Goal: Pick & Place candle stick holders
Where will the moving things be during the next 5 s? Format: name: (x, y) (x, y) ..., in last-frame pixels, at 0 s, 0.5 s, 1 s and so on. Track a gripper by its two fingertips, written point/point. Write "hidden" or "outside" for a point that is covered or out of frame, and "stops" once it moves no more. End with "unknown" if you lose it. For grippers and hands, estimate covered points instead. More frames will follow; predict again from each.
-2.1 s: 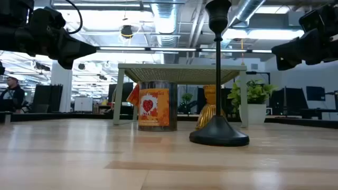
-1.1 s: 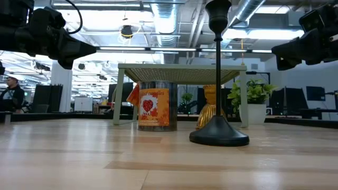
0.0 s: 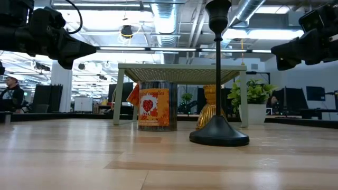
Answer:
left gripper: (96, 51)/(95, 49) (96, 51)/(95, 49) (97, 49)/(95, 47) (97, 48)/(96, 46) (117, 50)/(116, 47) (123, 27)/(122, 25) stops
right gripper: (271, 51)/(273, 49) (271, 51)/(273, 49) (271, 44)/(272, 42) (269, 27)/(270, 25) (255, 32)/(256, 30) (241, 16)/(243, 15) (234, 19)/(237, 19) (241, 30)/(238, 42) (247, 36)/(237, 53) (231, 27)/(224, 48) (229, 35)/(220, 60)

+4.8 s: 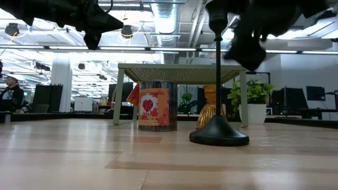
black metal candlestick holder: (219, 77) (219, 77) (220, 77) (227, 78) (224, 70) (208, 49) (206, 35) (209, 31) (206, 37) (202, 38) (203, 41)
right gripper: (234, 33)/(224, 57) (221, 39)/(212, 64) (212, 39)/(208, 54) (207, 40)/(205, 48) (200, 32)/(199, 39) (193, 16)/(193, 22) (201, 10)/(202, 14) (207, 15)/(208, 17) (202, 26)/(204, 27) (199, 27)/(200, 28) (199, 30)/(201, 31)

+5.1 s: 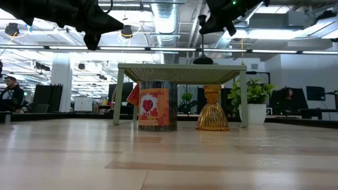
black metal candlestick holder: (203, 42) (208, 46) (208, 48) (206, 50) (203, 52) (202, 53) (205, 53) stops
right gripper: (200, 31)/(201, 32) (204, 37)/(205, 38) (205, 39)/(206, 40) (202, 41)/(204, 42) (198, 44)/(200, 45) (197, 48)/(199, 48) (201, 52)/(203, 53) (203, 43)/(205, 45) (208, 49)/(213, 52) (219, 53)/(224, 58) (230, 50)/(234, 49)

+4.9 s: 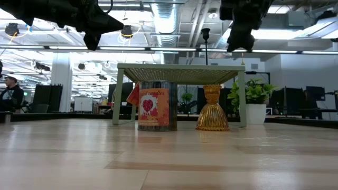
right gripper: (228, 51)/(231, 51) (239, 44)/(242, 44) (233, 34)/(232, 31) (217, 24)/(216, 16) (221, 16)/(222, 9) (230, 9)/(233, 4) outside outside outside outside outside

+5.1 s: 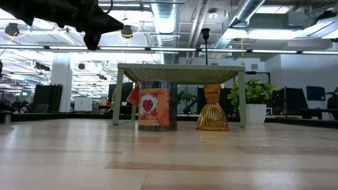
clear glass candlestick holder: hidden hidden hidden hidden hidden hidden (317, 22) (267, 9) (245, 15) (233, 28) (221, 40)

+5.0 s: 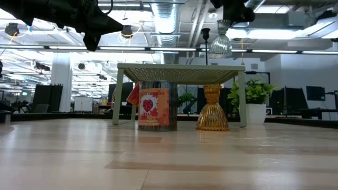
clear glass candlestick holder: (221, 40) (219, 45) (217, 49) (217, 49) (217, 49) (214, 52) stops
right gripper: (225, 23)/(224, 29) (222, 28)/(221, 34) (219, 32)/(218, 38) (219, 32)/(218, 38) (219, 33)/(218, 39) (216, 37)/(215, 42) (214, 38)/(215, 43) (213, 27)/(216, 33) outside outside outside

